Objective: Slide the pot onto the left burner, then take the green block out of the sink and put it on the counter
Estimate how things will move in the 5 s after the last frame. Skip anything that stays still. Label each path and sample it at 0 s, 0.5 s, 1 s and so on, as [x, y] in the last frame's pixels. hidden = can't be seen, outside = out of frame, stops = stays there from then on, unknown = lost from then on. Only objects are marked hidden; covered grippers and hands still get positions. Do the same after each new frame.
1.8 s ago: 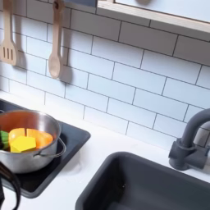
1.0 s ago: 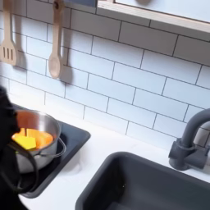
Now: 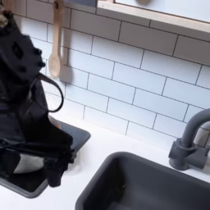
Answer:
gripper: [32, 166] [32, 134] [25, 104] [26, 86] [31, 63] [22, 47] [9, 26] [8, 18] [10, 12] outside outside

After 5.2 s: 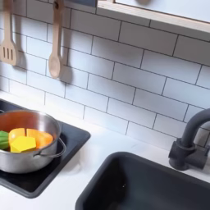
gripper: outside outside outside outside outside outside outside [27, 4] [21, 26] [17, 60] [15, 97]

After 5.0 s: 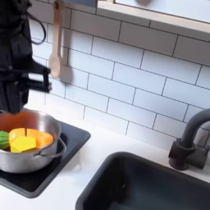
gripper: [15, 97] [5, 131] outside outside outside outside outside outside outside outside outside

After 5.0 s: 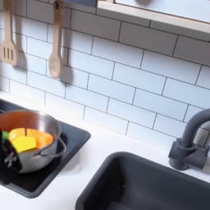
gripper: outside [15, 129] [31, 102] [28, 74] [40, 69] [81, 66] [100, 43] [112, 18] [120, 3] outside outside

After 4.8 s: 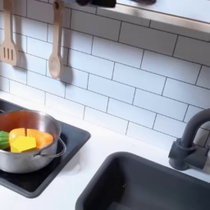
gripper: outside outside outside outside outside outside outside outside [129, 1] [103, 15] [70, 47]

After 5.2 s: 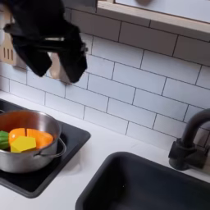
gripper: [56, 66] [22, 107] outside outside [11, 92] [16, 96] [12, 110] [6, 124] [10, 132] [9, 133] [8, 131]

